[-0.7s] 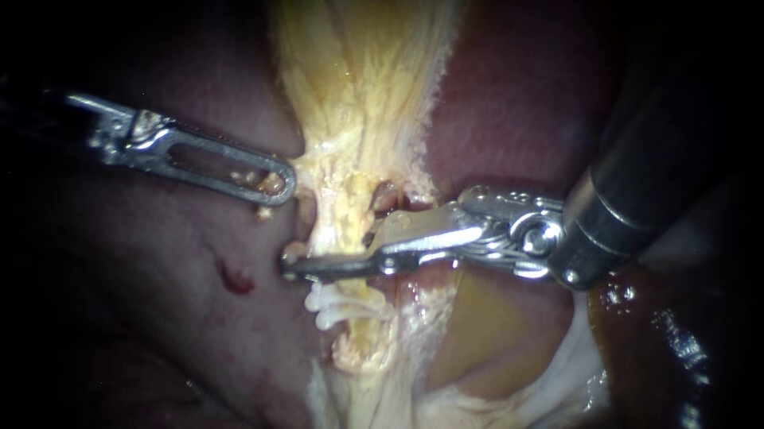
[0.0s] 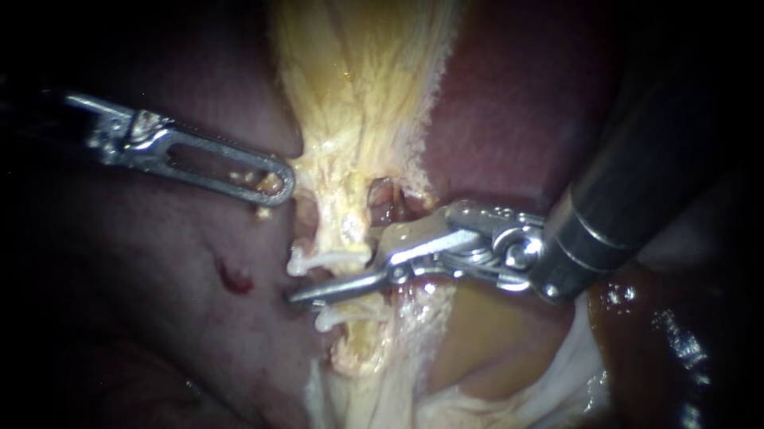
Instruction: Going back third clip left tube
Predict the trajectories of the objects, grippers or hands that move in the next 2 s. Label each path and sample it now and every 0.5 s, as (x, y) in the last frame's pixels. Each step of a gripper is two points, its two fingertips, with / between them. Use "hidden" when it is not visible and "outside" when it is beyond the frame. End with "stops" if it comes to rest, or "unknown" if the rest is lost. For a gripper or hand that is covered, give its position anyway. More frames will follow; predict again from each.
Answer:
white surgical clip: (328, 260) (332, 244) (336, 243) (340, 246) (344, 250)
left gripper: (294, 182)/(290, 188) (294, 183)/(290, 189) (301, 185)/(298, 191) (311, 186)/(307, 192) (320, 188)/(317, 194)
right gripper: (289, 299)/(313, 251) (301, 284)/(321, 222) (346, 280)/(359, 213) (400, 279)/(405, 209) (454, 278)/(450, 206)

